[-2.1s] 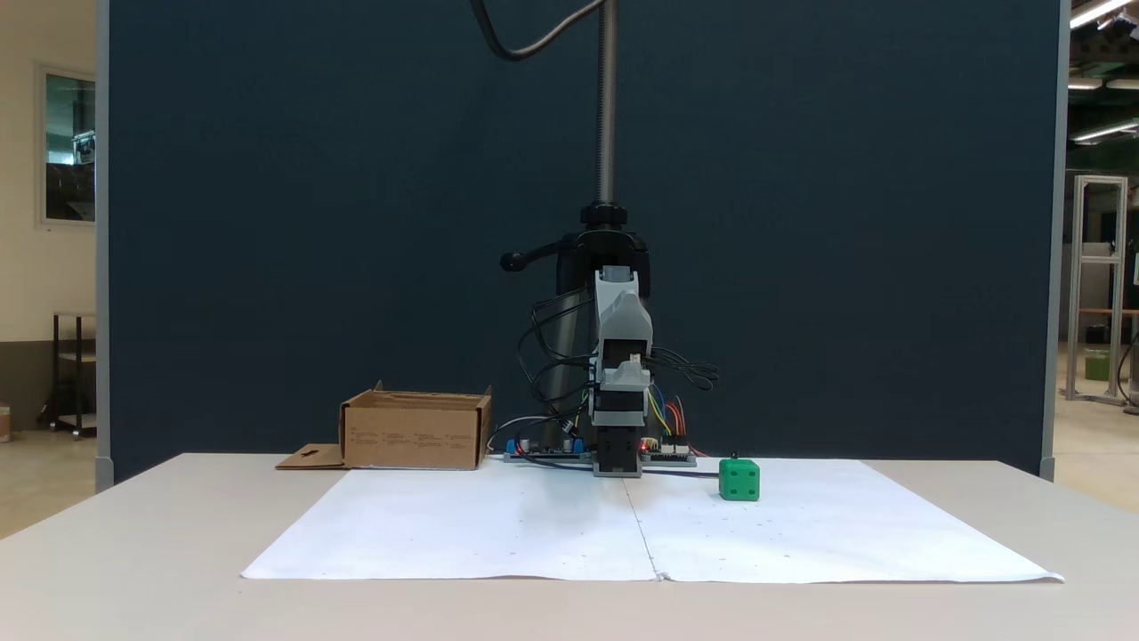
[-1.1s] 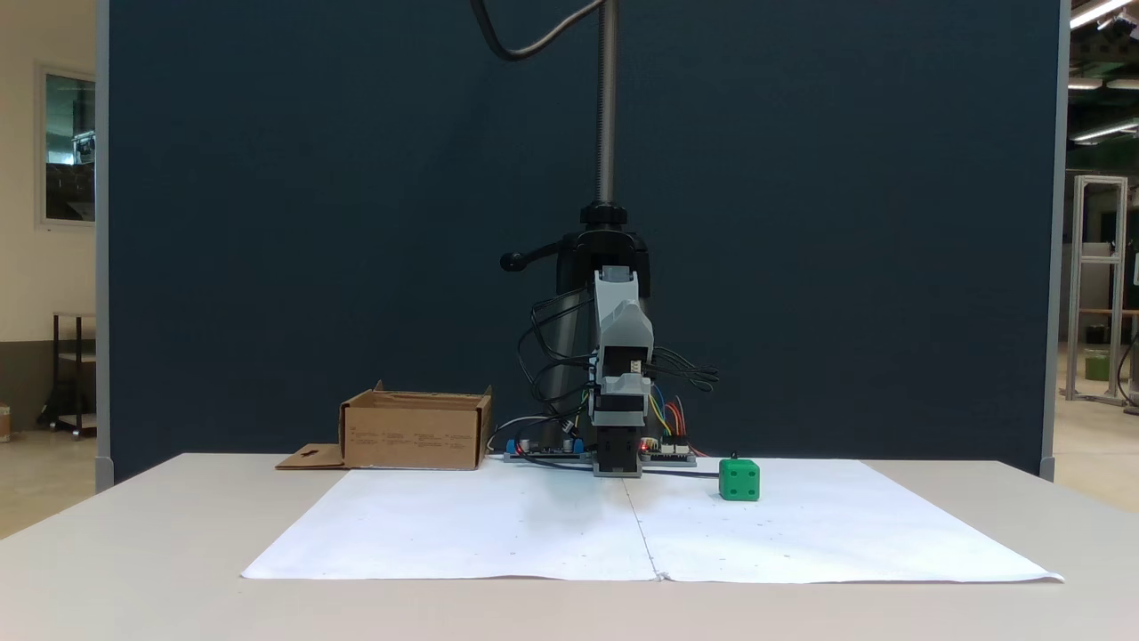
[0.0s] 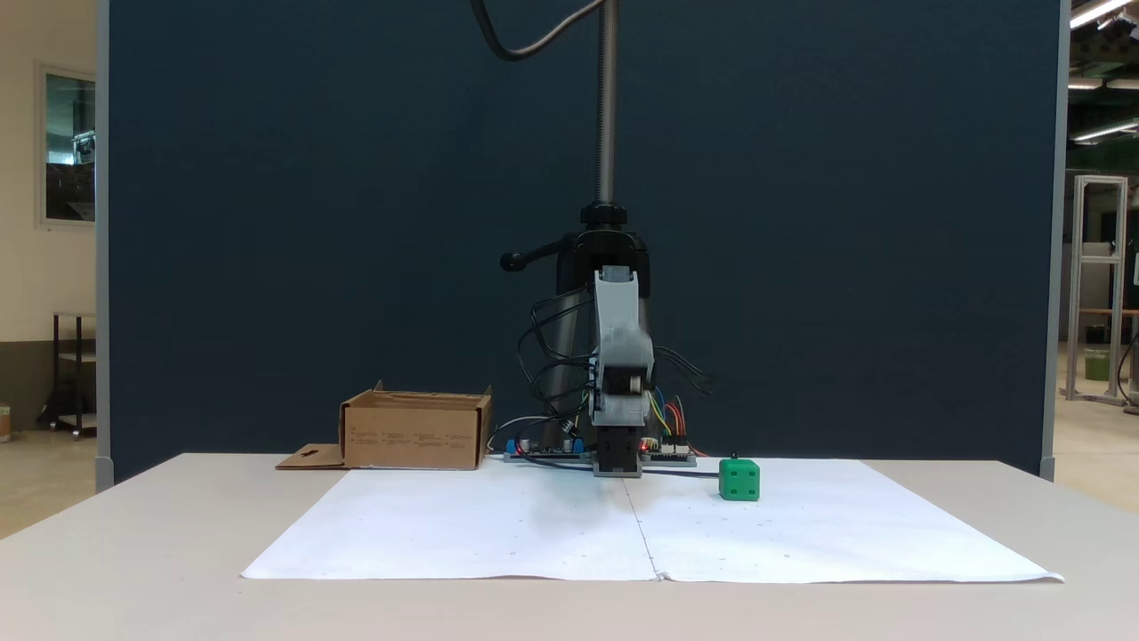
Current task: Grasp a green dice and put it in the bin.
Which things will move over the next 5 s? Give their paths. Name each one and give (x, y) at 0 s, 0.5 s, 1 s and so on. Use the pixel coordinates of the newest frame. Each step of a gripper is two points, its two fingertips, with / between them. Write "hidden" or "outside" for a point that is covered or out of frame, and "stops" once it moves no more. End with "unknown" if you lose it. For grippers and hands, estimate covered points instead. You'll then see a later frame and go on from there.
gripper: (634, 326)/(635, 384) (647, 310)/(648, 368) (704, 388)/(694, 413) (682, 436)/(668, 426) (684, 431)/(671, 423) (709, 427)/(700, 424) (728, 447)/(714, 440) (747, 456)/(736, 450) (742, 468)/(734, 460) (749, 481)/(738, 471) (747, 500)/(736, 486)

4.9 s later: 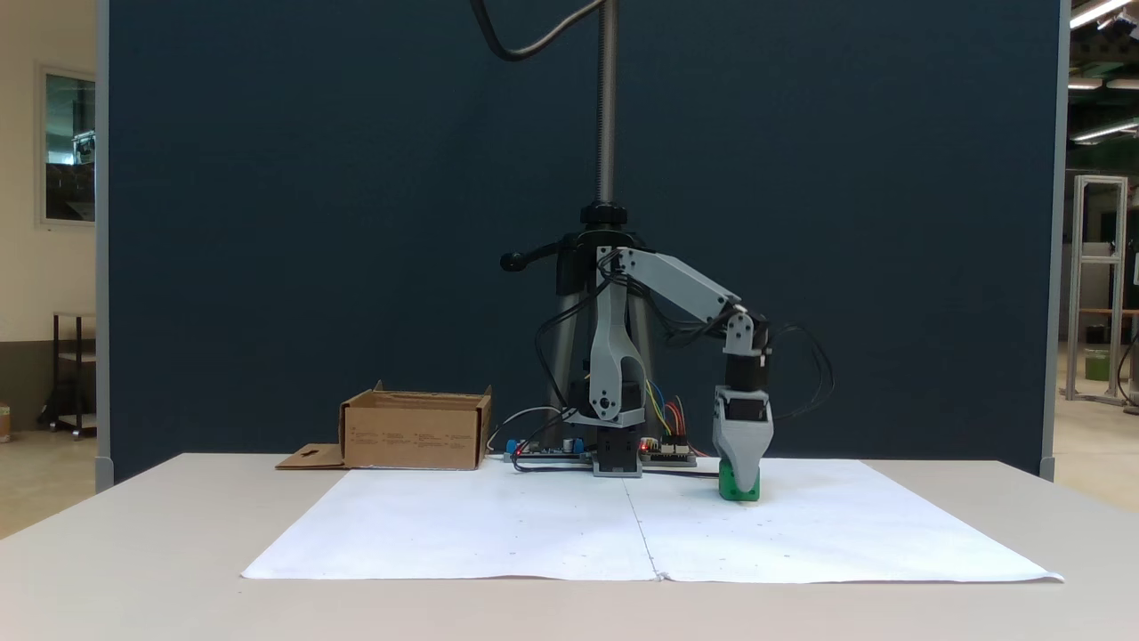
green dice: (739, 479) (739, 479) (739, 481) (650, 439) (562, 397) (474, 360) (390, 345) (424, 381) hidden hidden hidden
gripper: (748, 497)/(737, 484) (744, 502)/(734, 488) (734, 505)/(726, 492) (734, 504)/(729, 496) (691, 466)/(705, 466) (427, 357)/(450, 377) (360, 348)/(376, 366) (398, 391)/(418, 401) (384, 392)/(420, 409) (348, 327)/(380, 357) (489, 336)/(515, 373)

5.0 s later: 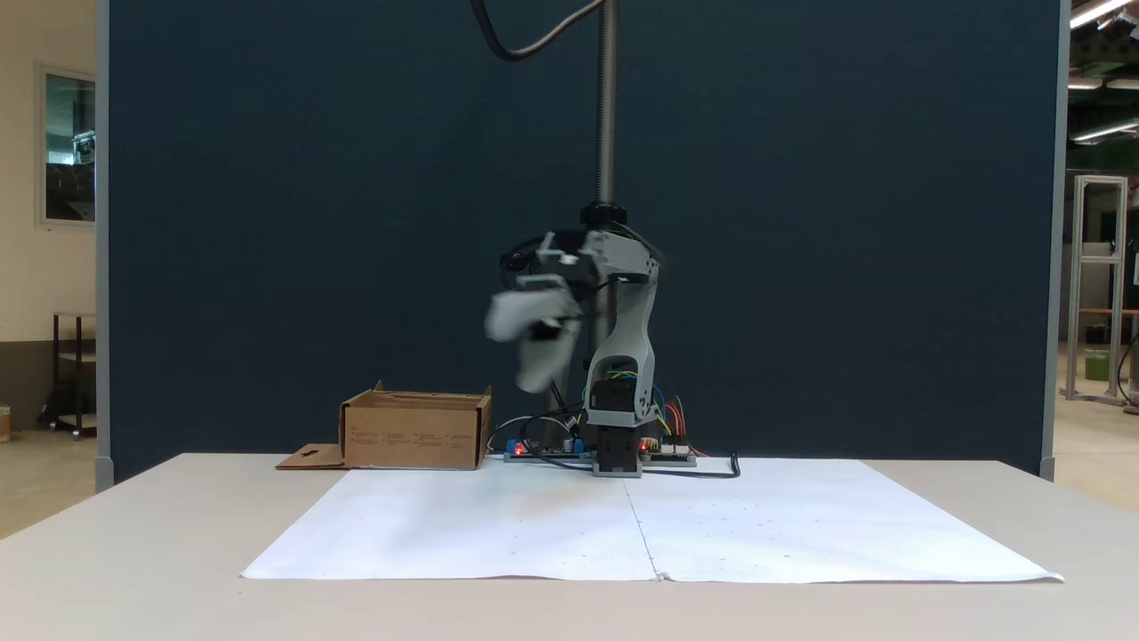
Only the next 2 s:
gripper: (489, 336)/(515, 373) (650, 355)/(649, 398) (647, 384)/(647, 430) (633, 418)/(634, 465) (628, 362)/(630, 418)

